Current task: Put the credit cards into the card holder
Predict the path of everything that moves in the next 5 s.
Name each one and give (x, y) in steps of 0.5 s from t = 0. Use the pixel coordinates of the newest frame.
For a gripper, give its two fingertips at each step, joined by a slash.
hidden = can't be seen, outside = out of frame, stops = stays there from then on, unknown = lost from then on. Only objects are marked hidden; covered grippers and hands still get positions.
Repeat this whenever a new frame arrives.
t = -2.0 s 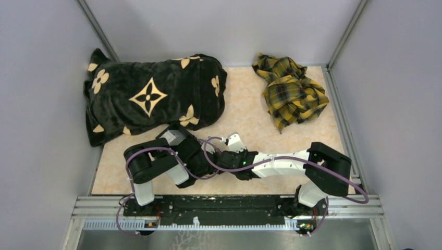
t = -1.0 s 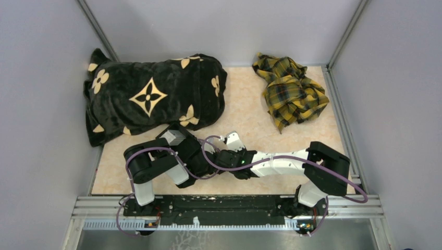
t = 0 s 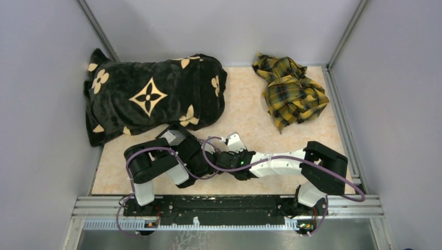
robot's right gripper: (247, 159)/(247, 159) (247, 159)/(247, 159) (247, 159)/(247, 159) (247, 160)/(247, 159) (246, 160)/(246, 160) (246, 160)/(246, 160) (246, 159)/(246, 159) (245, 158)/(245, 158) (243, 159)/(249, 157) (239, 163)/(246, 161) (245, 159)/(251, 158)

